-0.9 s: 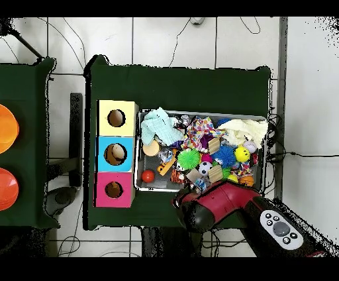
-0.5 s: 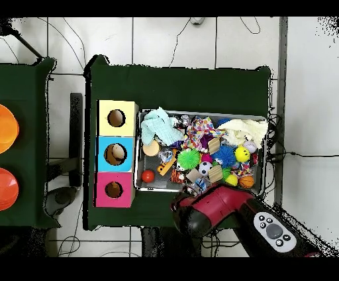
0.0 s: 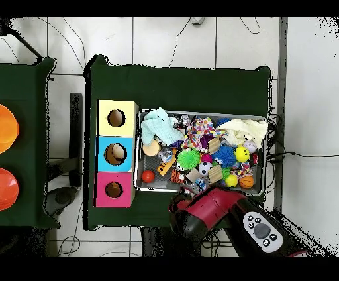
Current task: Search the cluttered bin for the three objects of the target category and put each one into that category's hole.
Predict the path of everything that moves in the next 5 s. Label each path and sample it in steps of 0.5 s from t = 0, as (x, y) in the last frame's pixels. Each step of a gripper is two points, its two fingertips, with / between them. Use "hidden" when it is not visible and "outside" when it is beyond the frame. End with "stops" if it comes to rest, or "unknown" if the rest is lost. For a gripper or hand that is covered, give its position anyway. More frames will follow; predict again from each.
gripper: (177, 197)/(181, 188) (177, 197)/(182, 188) (181, 197)/(187, 189) (183, 198)/(190, 191) (174, 199)/(180, 191) (168, 201)/(173, 193) (168, 202)/(173, 193) (168, 202)/(173, 193) (171, 201)/(177, 193) stops

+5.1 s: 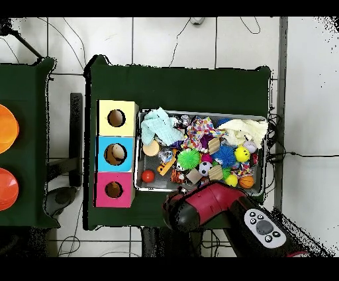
gripper: (172, 200)/(179, 192) (173, 201)/(180, 194) (174, 200)/(181, 192) (178, 199)/(185, 192) (183, 204)/(190, 197) (177, 214)/(182, 205) (178, 220)/(182, 211) (179, 228)/(183, 219) (185, 239)/(191, 231) (184, 248)/(191, 241) (181, 256)/(188, 247)

